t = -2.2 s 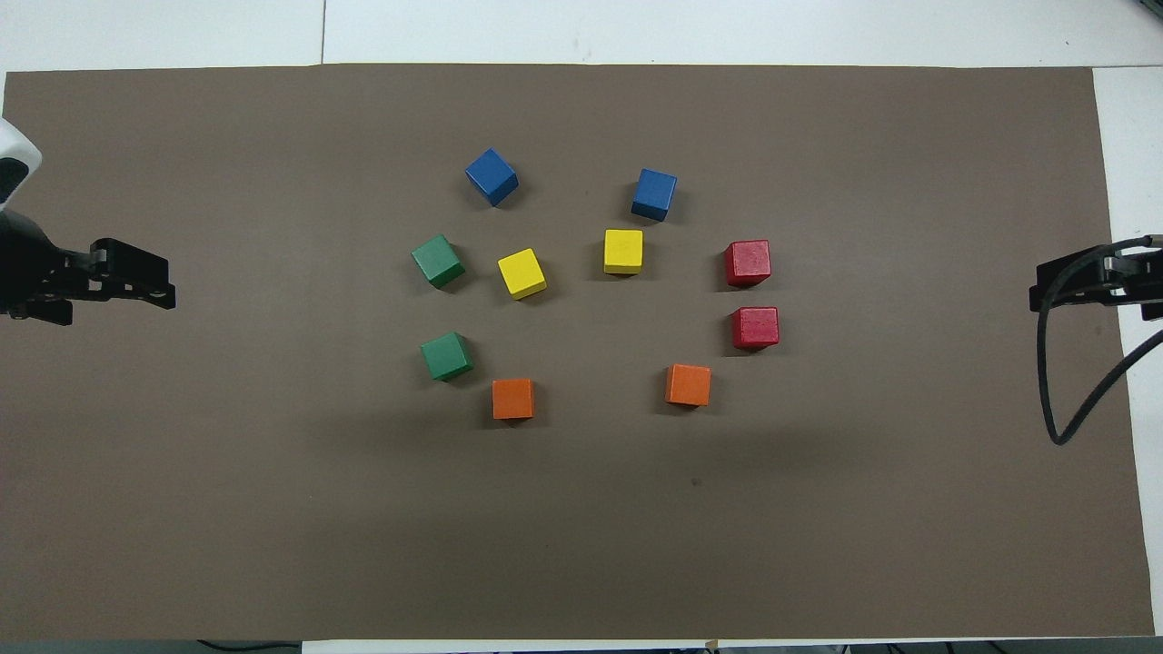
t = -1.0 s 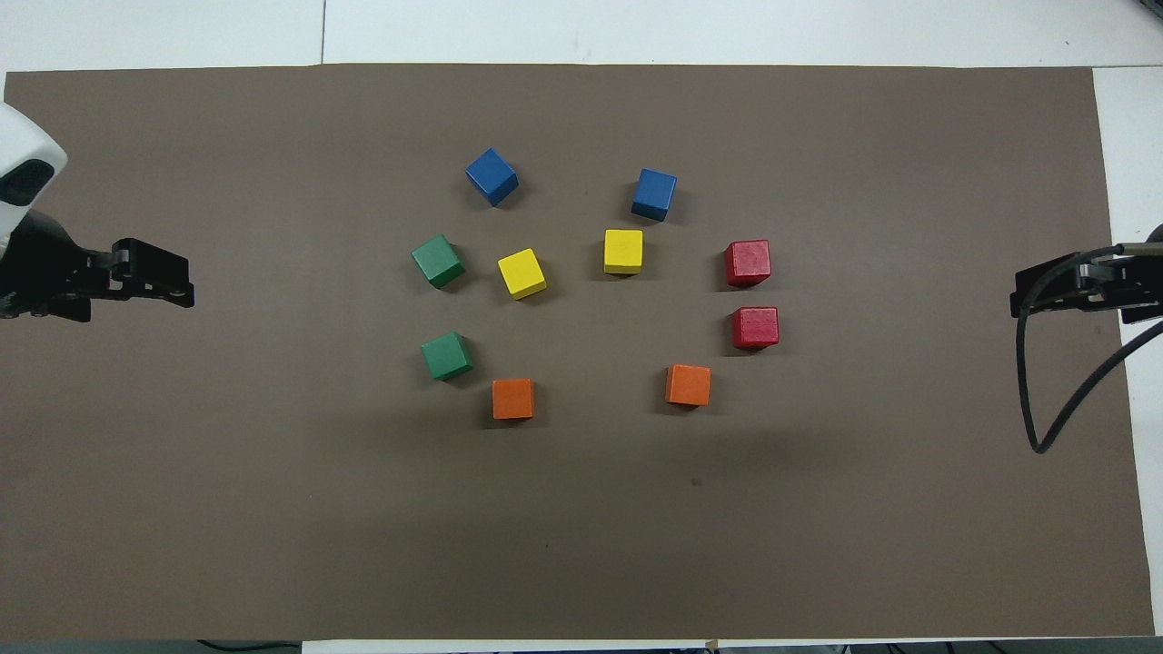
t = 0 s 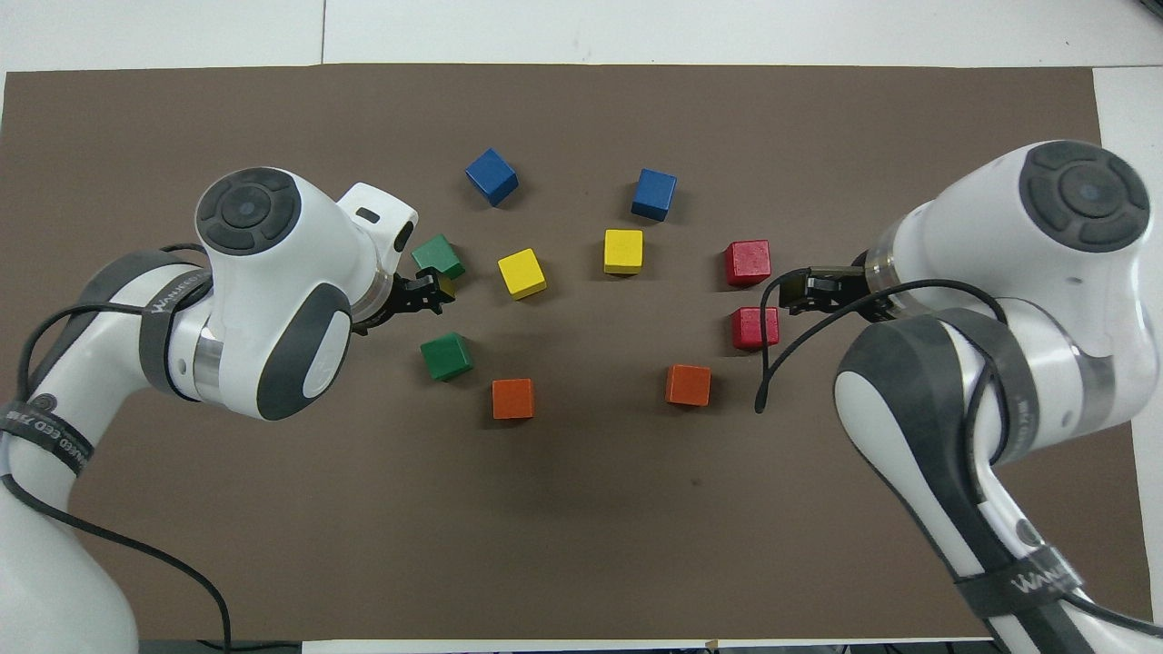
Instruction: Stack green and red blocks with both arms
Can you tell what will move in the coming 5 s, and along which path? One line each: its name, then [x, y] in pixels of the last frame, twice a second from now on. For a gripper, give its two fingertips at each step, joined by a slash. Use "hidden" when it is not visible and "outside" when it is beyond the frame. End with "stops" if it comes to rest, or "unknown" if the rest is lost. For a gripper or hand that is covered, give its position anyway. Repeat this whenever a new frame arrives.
green block: [445, 356] [445, 356] [445, 356] [445, 356] [445, 356] [445, 356] [446, 357] [408, 339] [306, 299] [244, 284] [239, 277]
red block: [756, 327] [756, 327] [756, 327] [756, 327] [756, 327] [756, 327] [756, 327] [756, 327] [768, 317] [828, 292] [911, 279]
robot's left gripper: [432, 302]/[364, 323] [449, 309]/[385, 335] [461, 321]/[401, 349] [467, 328]/[406, 355] [472, 333]/[413, 360] [473, 337]/[415, 363] [473, 337]/[416, 363] [447, 333]/[412, 347] [300, 283]/[261, 290] [258, 266]/[219, 270] [258, 269]/[220, 273]
robot's right gripper: [884, 312]/[804, 304] [820, 302]/[749, 294] [806, 300]/[738, 291] [805, 313]/[739, 305] [803, 321]/[738, 317] [791, 327]/[726, 325] [788, 328]/[724, 325] [781, 326]/[719, 323] [781, 318]/[744, 316] [907, 272]/[867, 270] [923, 280]/[885, 282]

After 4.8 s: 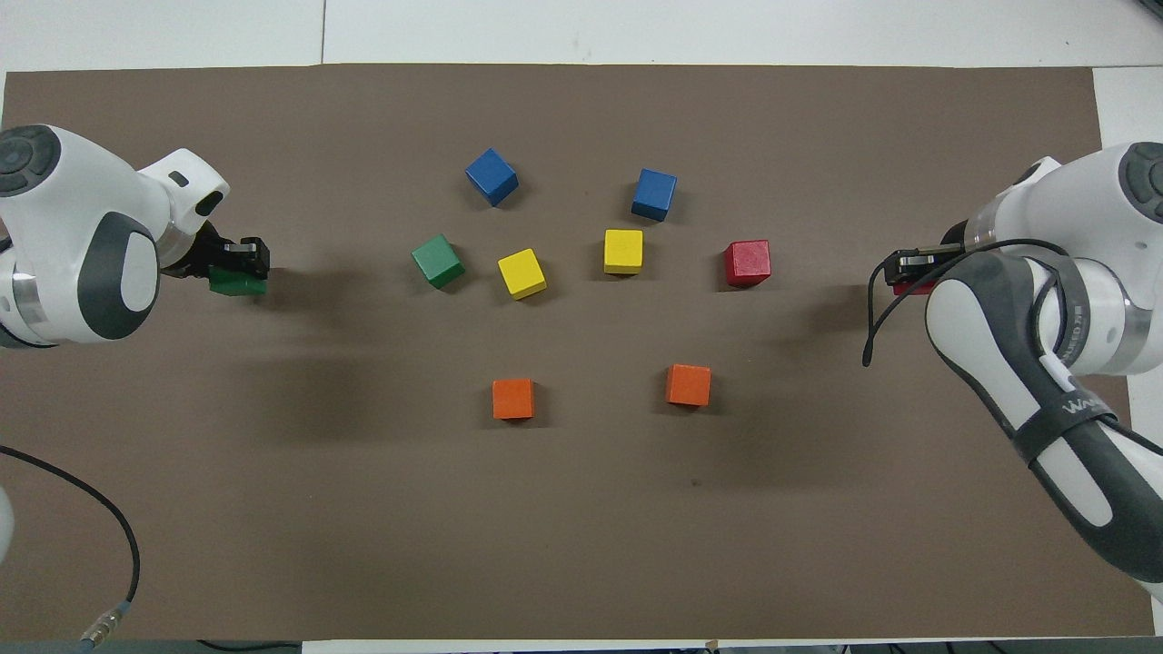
robot's left gripper: [258, 269]/[221, 272] [261, 272]/[225, 275] [265, 278]/[228, 281] [273, 273]/[213, 279] [269, 231]/[201, 243] [378, 224]/[314, 251] [444, 217]/[385, 249] [456, 213]/[398, 245] [461, 235]/[405, 266] [464, 240]/[409, 270] [465, 247]/[411, 277]
robot's right gripper: [933, 273]/[894, 274] [917, 281]/[880, 286] [923, 285]/[887, 290] [934, 292]/[898, 297] [931, 294]/[896, 298] [929, 293]/[894, 298] [937, 293]/[890, 299] [957, 279]/[894, 285] [945, 217]/[869, 225] [848, 197]/[772, 208] [814, 200]/[748, 209]

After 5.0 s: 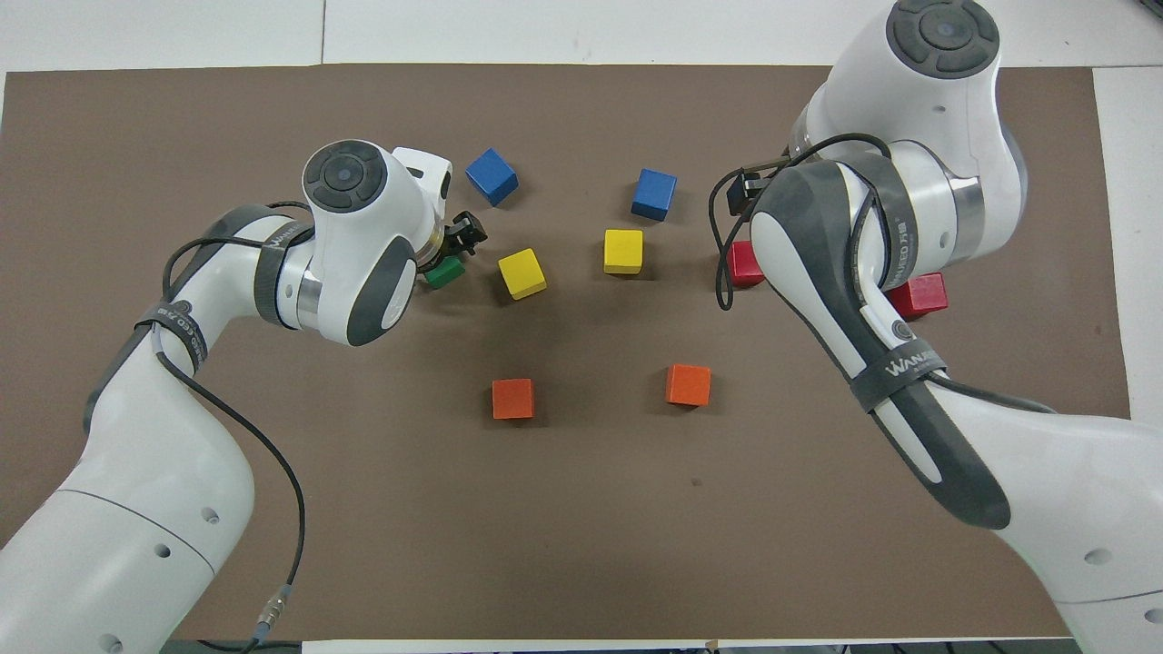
green block: [438, 260] [435, 266] [410, 264] [229, 258] [202, 258] [203, 261] [213, 269] [220, 272] stops
red block: [747, 262] hidden hidden hidden hidden hidden hidden [901, 236] [936, 273] [952, 292] [945, 291]
robot's left gripper: [465, 247]/[411, 277] [454, 261]/[420, 280] [385, 258]/[348, 274] [255, 261]/[213, 266] [230, 264]/[189, 264] [228, 266]/[188, 269] [239, 274]/[200, 278] [242, 276]/[203, 281] stops
robot's right gripper: [813, 199]/[746, 209] [796, 208]/[727, 215] [786, 225]/[720, 230] [785, 238]/[721, 242] [781, 245]/[718, 249] [776, 251]/[719, 254] [777, 250]/[740, 251] [894, 217]/[852, 221] [969, 251]/[927, 258] [982, 277]/[942, 283] [971, 275]/[932, 281]

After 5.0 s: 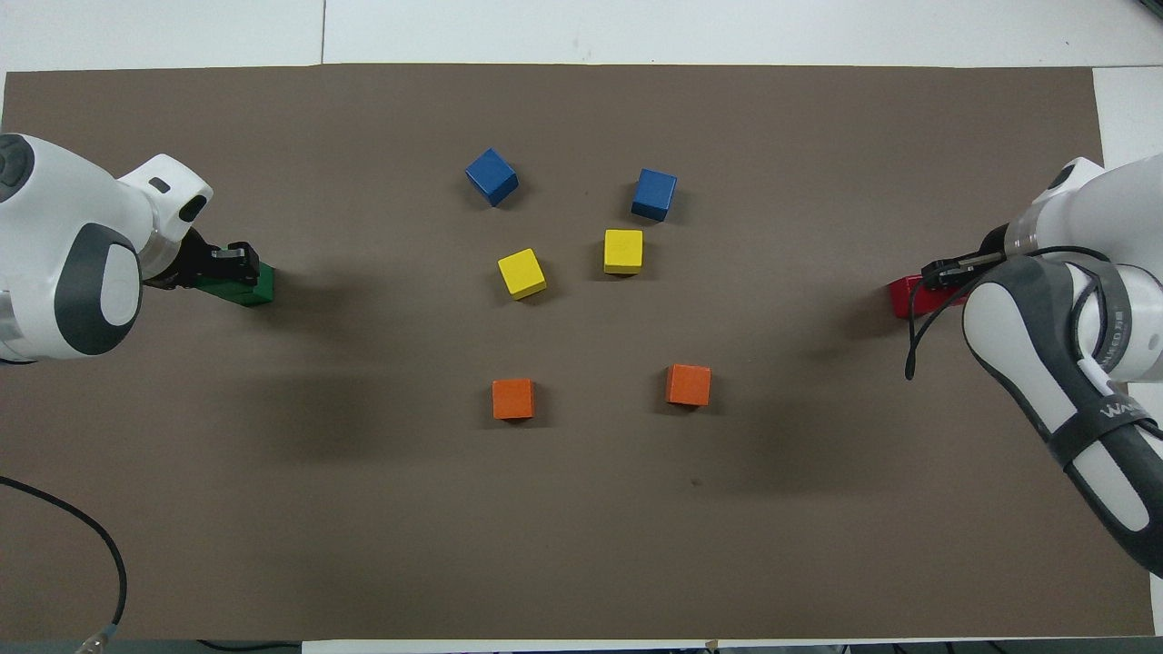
robot's left gripper: [248, 275]/[209, 281] [260, 274]/[193, 285] [210, 276]/[135, 289] [153, 314]/[62, 329] [173, 315]/[81, 327] [181, 303]/[88, 313] [192, 306]/[98, 315] [181, 307]/[86, 317] [168, 309]/[72, 320] [161, 294]/[65, 303] [152, 282]/[56, 290]
robot's right gripper: [971, 275]/[932, 280] [961, 273]/[923, 279] [950, 272]/[912, 278] [952, 272]/[913, 278] [953, 273]/[914, 277] [949, 283]/[911, 287] [955, 283]/[917, 287] [955, 281]/[917, 285] [955, 281]/[917, 285] [972, 280]/[906, 286] [980, 271]/[912, 277]

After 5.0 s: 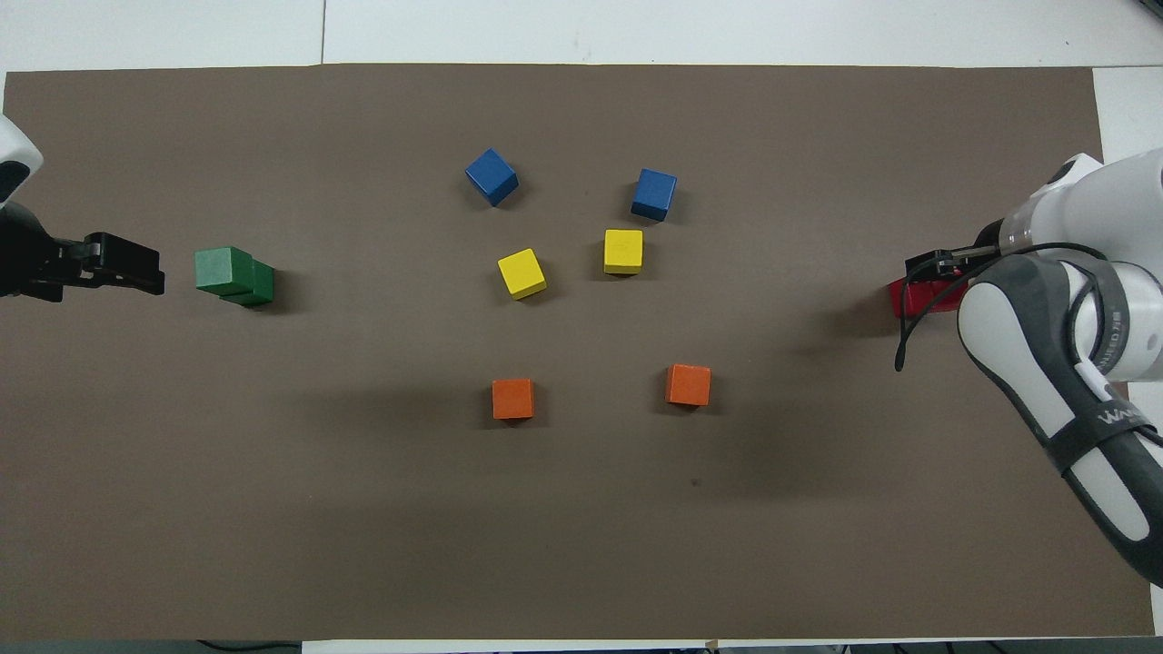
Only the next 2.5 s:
robot's right gripper: [982, 270]/[913, 276] [1074, 286]/[985, 293] outside/[1059, 323] outside/[1068, 332] outside/[1070, 332] outside/[1080, 330]

